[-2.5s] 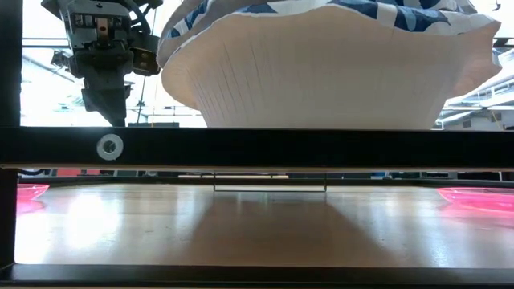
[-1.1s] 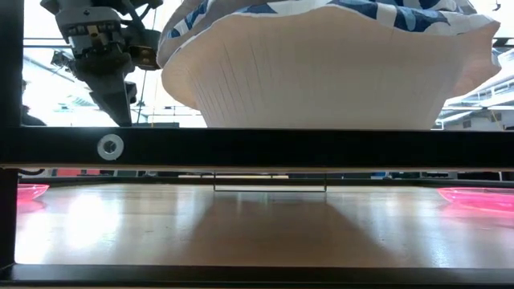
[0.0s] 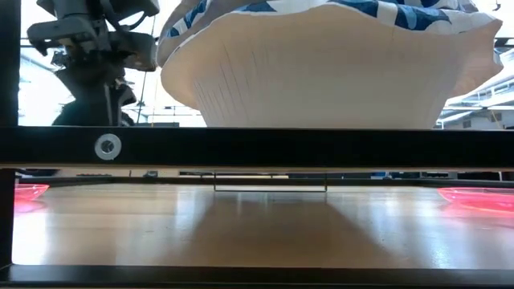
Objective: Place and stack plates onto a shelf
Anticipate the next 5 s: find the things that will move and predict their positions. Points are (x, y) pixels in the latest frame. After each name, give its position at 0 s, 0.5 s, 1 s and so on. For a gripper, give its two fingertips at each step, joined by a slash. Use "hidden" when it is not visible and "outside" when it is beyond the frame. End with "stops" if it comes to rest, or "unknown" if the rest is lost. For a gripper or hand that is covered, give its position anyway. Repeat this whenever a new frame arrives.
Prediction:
translucent pink plate: (8, 192) (8, 192) (8, 192) (8, 192) (13, 189) (22, 182) (19, 184) (34, 175) (69, 86) (98, 14) hidden
robot's left gripper: (117, 135)/(109, 130) (75, 144)/(63, 140) (52, 158)/(37, 154) (28, 187)/(11, 186) (17, 197)/(4, 196) (13, 197)/(9, 197) (11, 195)/(11, 195) (56, 150)/(56, 150) (97, 88)/(97, 88) (142, 38)/(142, 38) (186, 18)/(186, 17)
robot's right gripper: (355, 40)/(351, 52) (400, 79)/(392, 92) (411, 99)/(402, 111) (408, 95)/(398, 108) (408, 95)/(398, 108) (407, 95)/(398, 108) (407, 96)/(398, 108) (405, 93)/(396, 106) stops

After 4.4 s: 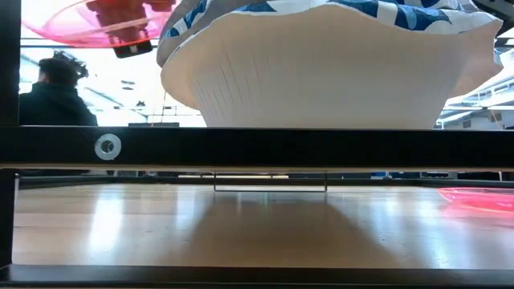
robot's left gripper: (133, 44)/(133, 44) (179, 18)/(179, 18) (205, 28)/(205, 28) (225, 88)/(225, 87) (228, 117)/(228, 116) (230, 129)/(230, 129) (229, 132)/(229, 131) (229, 132)/(231, 130) (227, 133)/(233, 129) (224, 136)/(236, 126) (220, 136)/(233, 127)
robot's right gripper: (404, 92)/(395, 105) (404, 92)/(395, 105) (400, 89)/(391, 102) (399, 89)/(389, 101) (397, 88)/(388, 101) stops

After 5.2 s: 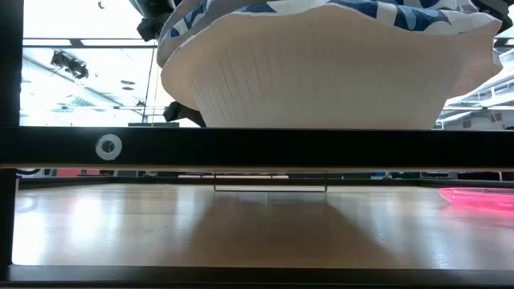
robot's left gripper: (220, 136)/(232, 127) (222, 101)/(230, 89) (199, 76)/(201, 67) (190, 68)/(189, 58) (198, 61)/(197, 49) (198, 61)/(197, 49) (198, 61)/(197, 48) (198, 60)/(197, 47) stops
robot's right gripper: (393, 86)/(384, 99) (394, 86)/(385, 99) (404, 53)/(392, 74) (498, 1)/(470, 39) outside outside outside outside outside outside outside

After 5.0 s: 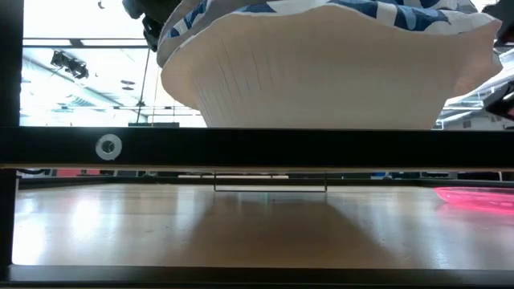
patterned paper bowl: hidden hidden (511, 16) hidden hidden hidden hidden (361, 8) (361, 18) (347, 25) (335, 32)
robot's left gripper: (200, 58)/(199, 45) (200, 58)/(199, 44) (200, 58)/(200, 44) (202, 57)/(201, 43) (201, 57)/(200, 44) (196, 63)/(194, 50) (189, 68)/(187, 57) stops
robot's right gripper: outside outside outside outside outside (303, 21)/(302, 22) (304, 55)/(304, 56) (313, 61)/(313, 62) (313, 60)/(312, 63) (315, 56)/(311, 66) (296, 35)/(287, 58)

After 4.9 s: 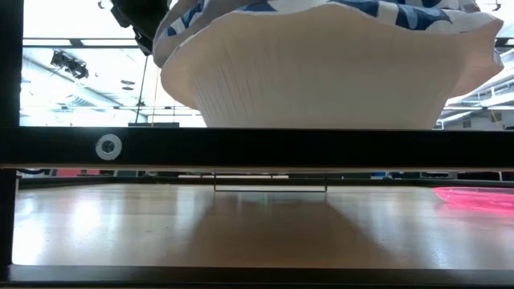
robot's right gripper: (303, 36)/(294, 59) (283, 55)/(276, 70) (280, 31)/(272, 47) (295, 68)/(286, 80) (289, 75)/(281, 83) (297, 25)/(285, 40) (321, 71)/(306, 83) (328, 37)/(313, 51) (386, 1)/(367, 17) (420, 85)/(403, 93) (426, 141)/(413, 148)

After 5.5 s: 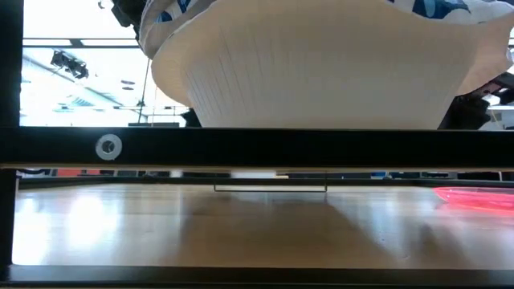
translucent pink plate: (487, 197) (487, 197) (487, 197) (485, 197) (479, 197) (473, 197) (456, 188) (429, 154) (410, 124) hidden hidden
robot's right gripper: (433, 159)/(419, 165) (441, 171)/(427, 176) (459, 192)/(443, 197) (456, 191)/(440, 196) (447, 194)/(444, 195) (442, 193)/(442, 193) (416, 171)/(416, 171) (388, 134)/(388, 134) (358, 88)/(358, 89) (308, 74)/(308, 74) (283, 109)/(283, 109)

